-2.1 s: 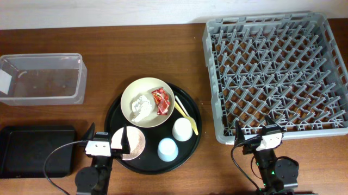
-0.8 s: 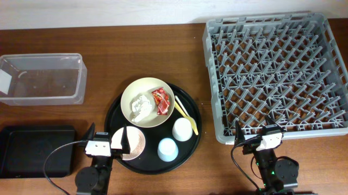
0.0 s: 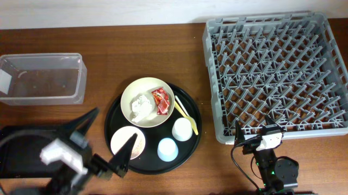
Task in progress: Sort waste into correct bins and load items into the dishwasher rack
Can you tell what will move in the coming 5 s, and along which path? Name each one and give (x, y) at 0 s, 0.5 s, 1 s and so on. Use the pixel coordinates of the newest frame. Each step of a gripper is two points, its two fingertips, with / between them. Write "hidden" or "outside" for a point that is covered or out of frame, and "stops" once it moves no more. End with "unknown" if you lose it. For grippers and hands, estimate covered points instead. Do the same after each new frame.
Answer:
robot's left gripper: (99, 111)/(134, 135) (126, 93)/(149, 93) (125, 129)/(138, 128) (133, 143)/(146, 141) (136, 140)/(149, 138) (137, 142)/(148, 140) (138, 142)/(150, 142) (140, 142)/(151, 143) (139, 144)/(150, 144) (141, 145)/(150, 145) (140, 140)/(149, 140)

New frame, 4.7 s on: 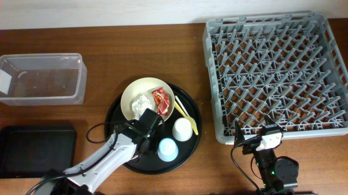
small pink bowl: (128, 143) (128, 143) (128, 143) (128, 143) (128, 143) (128, 143) (128, 143) (125, 138) (92, 132) (48, 145) (35, 150)
white rice: (129, 144) (129, 144) (129, 144) (129, 144) (129, 144) (129, 144) (129, 144) (126, 139) (93, 134) (49, 146) (35, 151)
robot's left gripper: (140, 146)/(149, 146) (140, 140)/(149, 140) (140, 140)/(148, 140) (140, 141)/(148, 141) (139, 143)/(147, 144) (143, 143)/(145, 143) (144, 143)/(144, 143) (143, 138)/(143, 138) (116, 124)/(116, 124) (56, 132)/(56, 132) (39, 133)/(39, 133)

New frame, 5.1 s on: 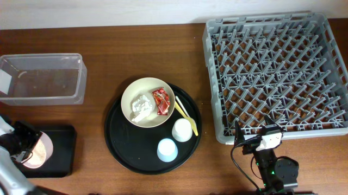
small pink bowl: (35, 150) (34, 148) (35, 147) (32, 141) (27, 138) (24, 137) (23, 136) (28, 129) (30, 131) (34, 136) (28, 120)
white rice: (34, 152) (34, 152) (34, 151) (34, 147) (36, 154) (38, 159) stops
robot's left gripper: (41, 133)/(41, 133) (33, 136)/(33, 136) (35, 133)/(35, 133) (39, 128)/(39, 128) (27, 135)/(27, 135) (22, 135)/(22, 135) (22, 135)/(22, 135) (27, 128)/(27, 128) (28, 129)/(28, 129) (28, 132)/(28, 132) (25, 118)/(25, 118)

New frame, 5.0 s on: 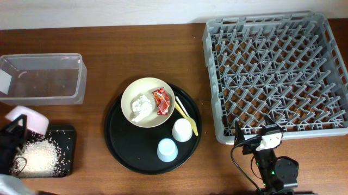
small pink bowl: (28, 120) (76, 127) (105, 133) (122, 140) (130, 142) (134, 144) stops
crumpled white napkin: (142, 108) (142, 108) (142, 108) (142, 108) (142, 108) (142, 108) (142, 108) hidden hidden hidden (44, 93)
robot's left gripper: (25, 118)/(25, 118) (90, 108)/(90, 108) (119, 129)/(119, 129) (138, 139)/(138, 139) (144, 143)/(144, 143) (144, 105)/(155, 108) (142, 105)/(155, 107) (146, 88)/(146, 88) (46, 55)/(46, 55) (43, 80)/(43, 80) (25, 59)/(36, 53)

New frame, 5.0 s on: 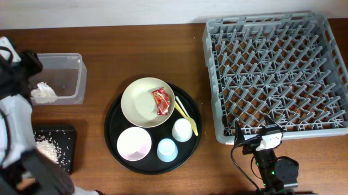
red wrapper: (161, 101) (161, 101) (161, 100) (149, 89) (93, 75) (55, 80) (62, 83) (70, 84) stops
robot's left gripper: (25, 59)/(36, 53) (146, 81)/(158, 81) (158, 95)/(171, 94) (163, 99)/(166, 99) (83, 61)/(83, 61) (55, 78)/(56, 77) (55, 75)/(57, 74) (45, 65)/(56, 58) (41, 74)/(66, 59) stops
robot's right gripper: (237, 121)/(265, 116) (237, 121)/(265, 116) (237, 121)/(265, 116) (237, 121)/(265, 116) (237, 121)/(265, 116) (237, 121)/(265, 116) (237, 121)/(265, 116) (237, 121)/(265, 116) (237, 121)/(265, 116) (235, 122)/(263, 116) (254, 109)/(288, 103)

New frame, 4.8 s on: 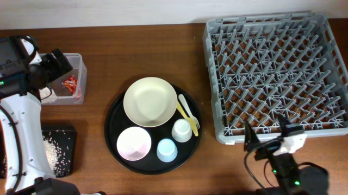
cream plate: (150, 102) (150, 102) (150, 102) (150, 102) (150, 102) (149, 102) (146, 91) (204, 64) (304, 31) (322, 27) (309, 31)
robot's right gripper: (245, 121)/(276, 115) (225, 71)/(251, 66) (161, 94)/(183, 85) (157, 94)/(171, 84) (163, 91)/(170, 86) (169, 88)/(170, 88) (166, 82)/(166, 82) (245, 42)/(245, 42) outside (338, 22)/(338, 21) (316, 22)/(316, 21)

